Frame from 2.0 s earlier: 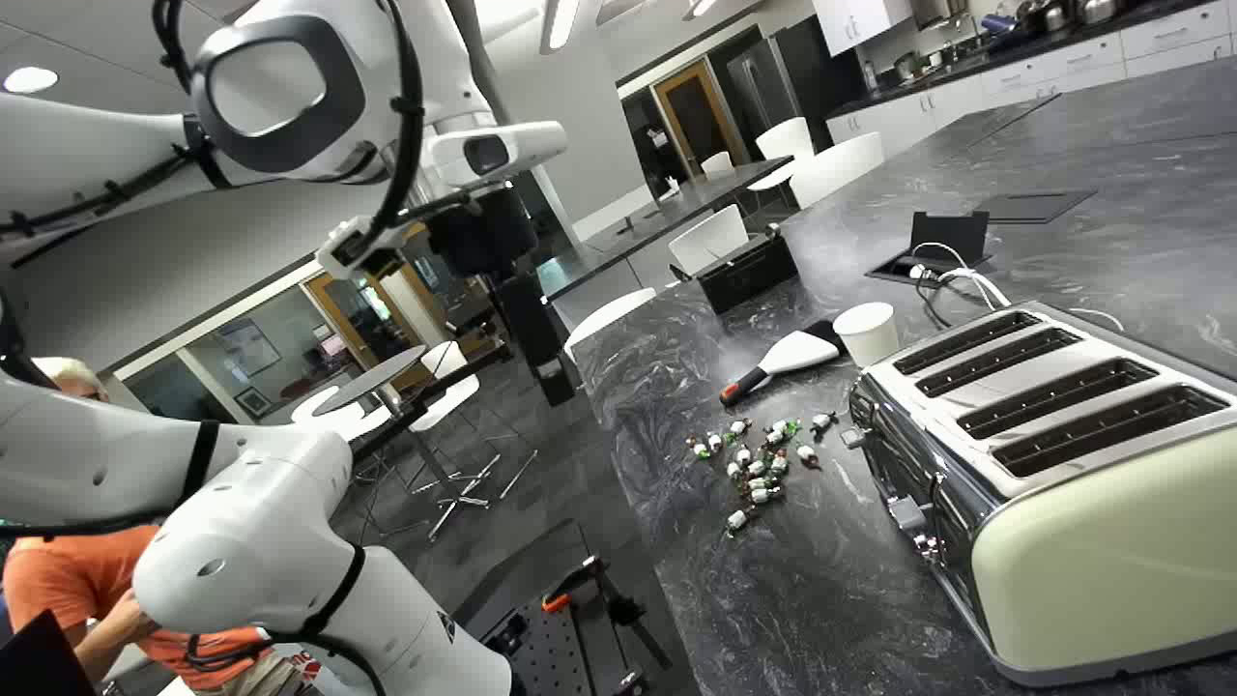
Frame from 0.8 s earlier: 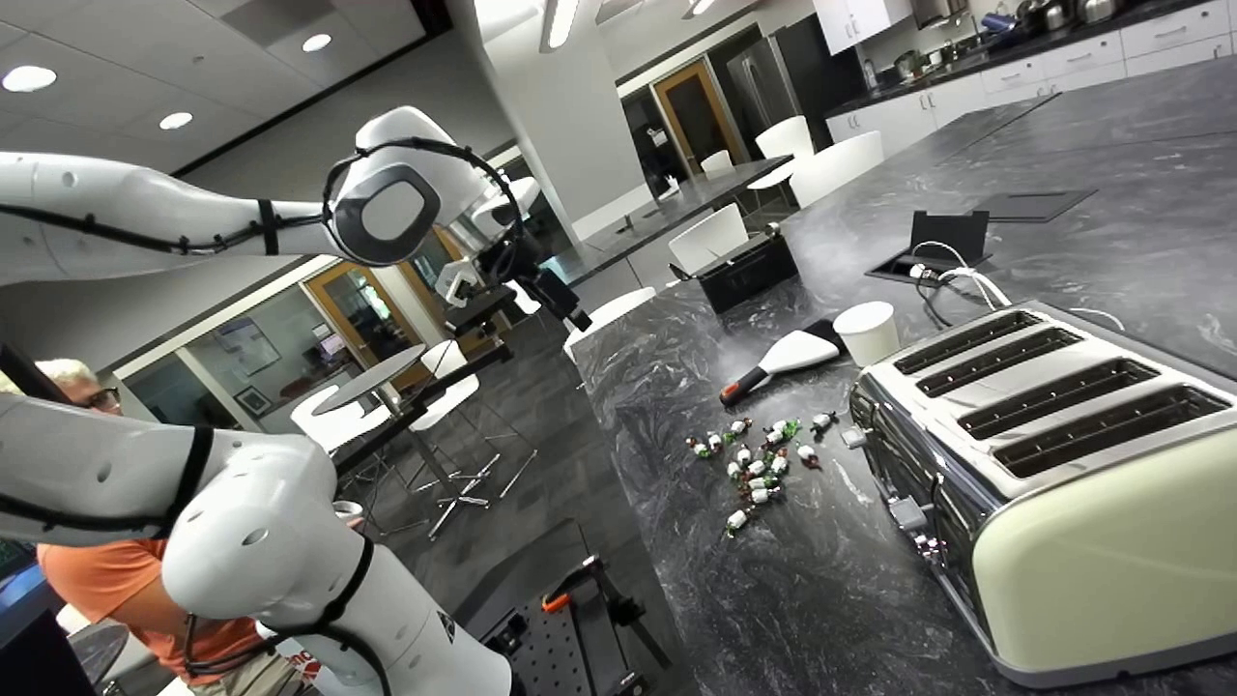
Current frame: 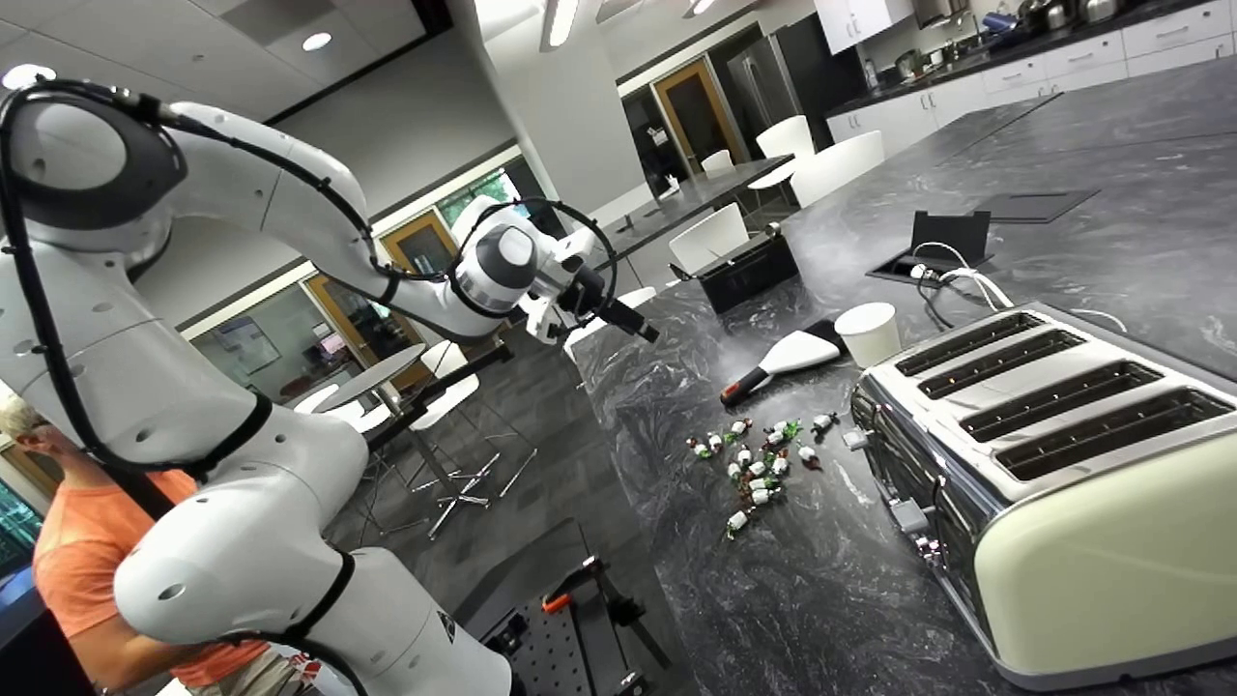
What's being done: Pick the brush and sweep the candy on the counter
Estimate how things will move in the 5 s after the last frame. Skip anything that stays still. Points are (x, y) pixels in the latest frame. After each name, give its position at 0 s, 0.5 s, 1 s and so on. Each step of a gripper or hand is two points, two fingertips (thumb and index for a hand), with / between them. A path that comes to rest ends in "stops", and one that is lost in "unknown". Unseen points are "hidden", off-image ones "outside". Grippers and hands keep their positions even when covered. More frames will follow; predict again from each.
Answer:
white hand brush with black and orange handle: (789, 358) (789, 358) (789, 358) (789, 358) (789, 358) (789, 358) (789, 358) (789, 358) (789, 358) (786, 341) (781, 313)
person's right hand: (271, 615)/(294, 626) (220, 615)/(243, 626) (225, 619)/(247, 632) (234, 624)/(255, 638) (244, 628)/(263, 644) (244, 645)/(268, 651) (240, 653)/(265, 663) (235, 650)/(260, 660) (232, 645)/(258, 655) (204, 620)/(226, 631) (184, 608)/(207, 619)
gripper: (654, 334)/(634, 329) (659, 333)/(638, 326) (669, 332)/(657, 328) (692, 375)/(675, 367) (717, 379)/(702, 363) (739, 366)/(723, 351) (751, 376)/(734, 363) (754, 386)/(737, 373) (754, 381)/(747, 375) (751, 371)/(744, 366) (737, 327)/(730, 323)

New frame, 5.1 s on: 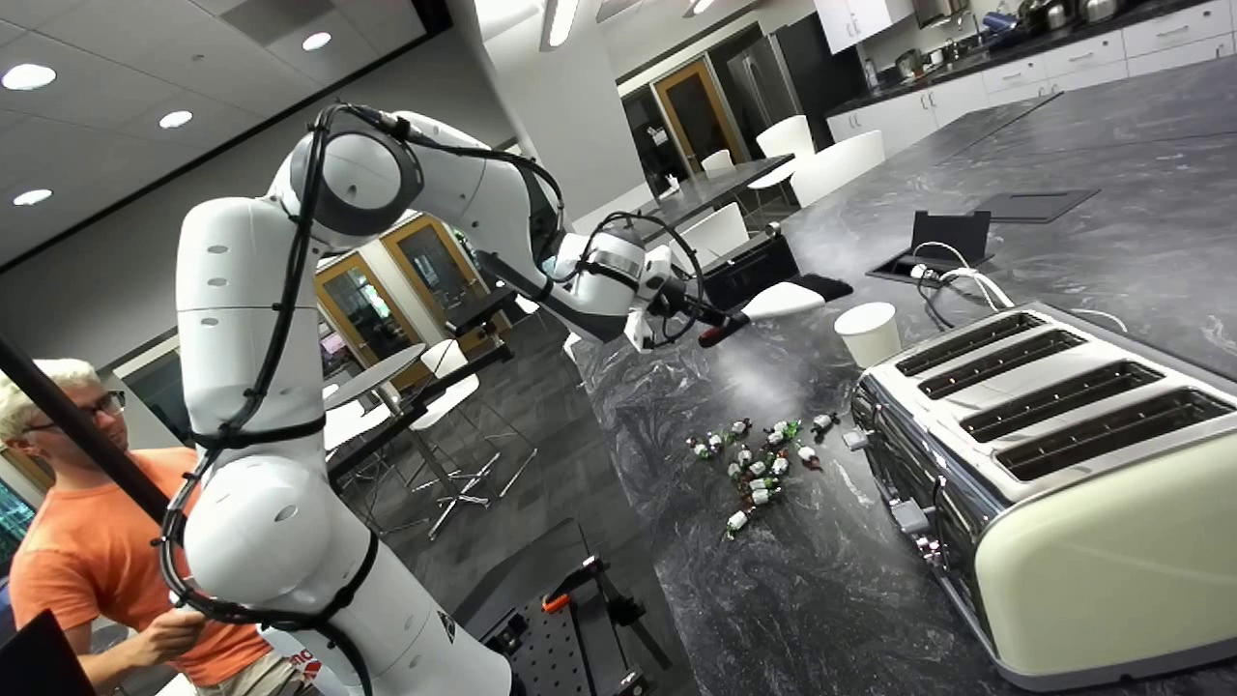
white hand brush with black and orange handle: (779, 304) (779, 328) (785, 356) (779, 376) (774, 397) (761, 417) (721, 431) (701, 391) (688, 356) (680, 335) (691, 360)
white paper cup: (870, 336) (871, 337) (891, 344) stops
person's right hand: (184, 609)/(207, 621) (147, 625)/(169, 635) (89, 634)/(116, 655) outside outside outside outside (23, 603)/(58, 623) (89, 591)/(123, 609) (160, 581)/(193, 598) (189, 593)/(219, 610)
gripper: (734, 324)/(727, 320) (735, 339)/(727, 336) (734, 355)/(727, 351) (725, 358)/(720, 354) (723, 381)/(718, 376) (702, 401)/(697, 394) (665, 409)/(661, 401) (643, 386)/(639, 380) (643, 338)/(632, 338) (645, 319)/(632, 324) (658, 325)/(644, 335)

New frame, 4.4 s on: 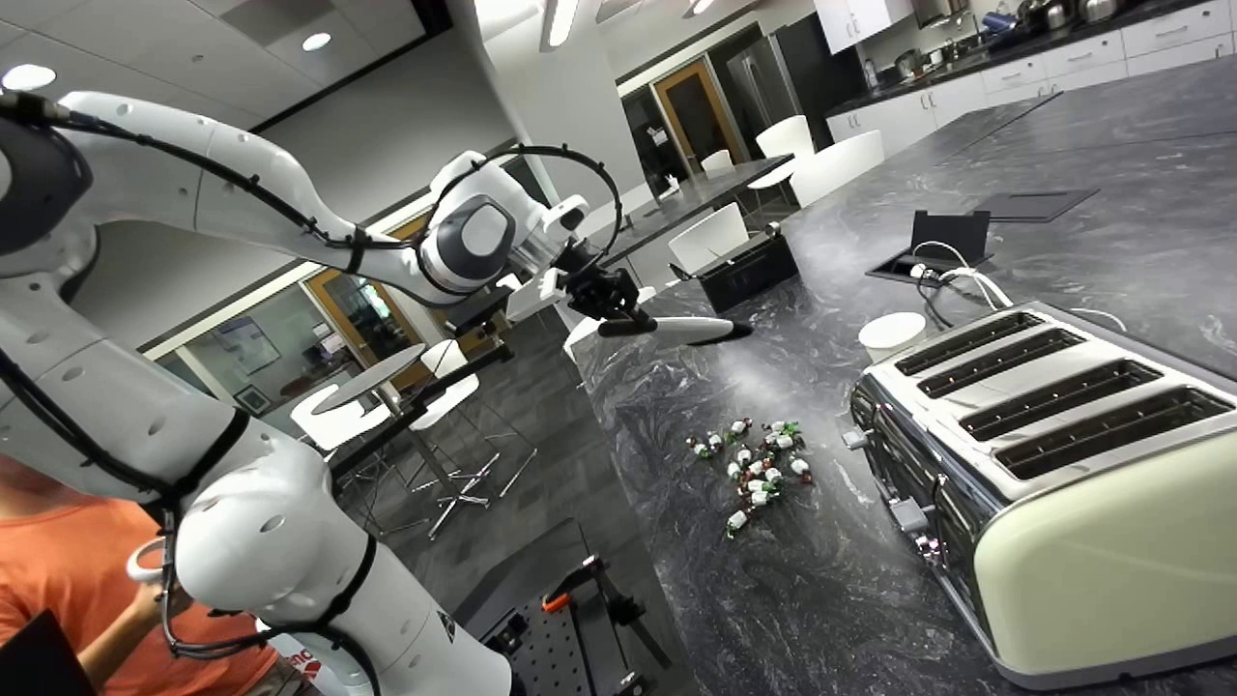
white hand brush with black and orange handle: (678, 331) (689, 355) (699, 379) (710, 400) (724, 411) (747, 432) (749, 444) (716, 419) (684, 395) (677, 392) (691, 408)
pile of wrapped candies: (758, 466) (758, 466) (758, 466) (758, 466) (760, 470) (770, 483) (779, 501) stops
person's right hand: (155, 578)/(188, 595) (183, 591)/(214, 607) (211, 603)/(240, 619) (226, 619)/(253, 634) (186, 651)/(218, 664) (147, 672)/(186, 681) (119, 660)/(164, 667) (146, 636)/(185, 646) (173, 611)/(206, 625) (187, 607)/(218, 620) (188, 617)/(219, 628)
gripper: (645, 319)/(631, 325) (654, 324)/(639, 332) (676, 343)/(660, 355) (683, 371)/(666, 382) (701, 378)/(681, 389) (729, 401)/(706, 412) (729, 407)/(704, 419) (687, 364)/(664, 376) (651, 356)/(632, 369) (648, 362)/(632, 376) (662, 376)/(645, 391)

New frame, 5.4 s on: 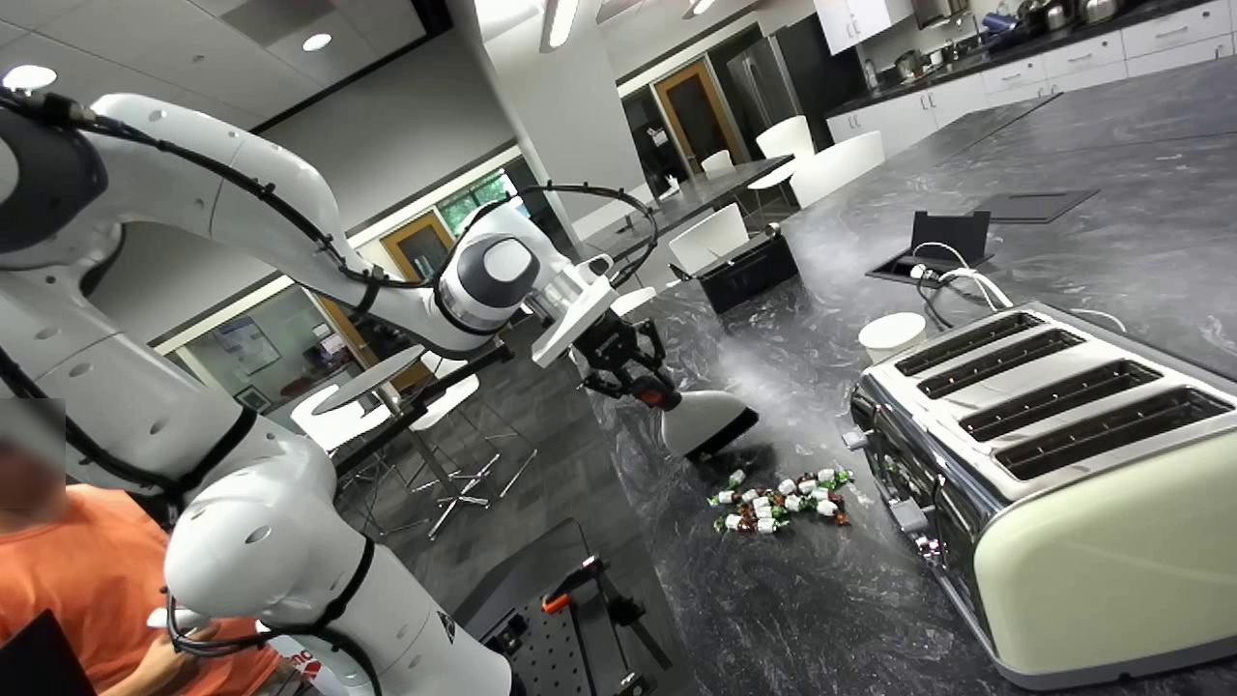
white hand brush with black and orange handle: (700, 420) (724, 435) (731, 444) (700, 410) (680, 361) (686, 356) (698, 367) (711, 379) stops
person's right hand: (176, 628)/(209, 638) (158, 644)/(193, 652) (147, 632)/(181, 642) (186, 596)/(214, 610) (233, 601)/(259, 613) (252, 610)/(276, 622) (260, 618)/(284, 629) (269, 625)/(292, 637) (245, 609)/(269, 619) (200, 594)/(225, 606) (164, 590)/(189, 605)
gripper: (671, 386)/(654, 401) (694, 395)/(675, 412) (704, 403)/(683, 421) (674, 376)/(654, 389) (648, 334)/(632, 344) (657, 333)/(643, 340) (676, 347)/(665, 350) (683, 390)/(673, 391) (688, 404)/(676, 404) (688, 354)/(662, 359) (680, 340)/(655, 352)

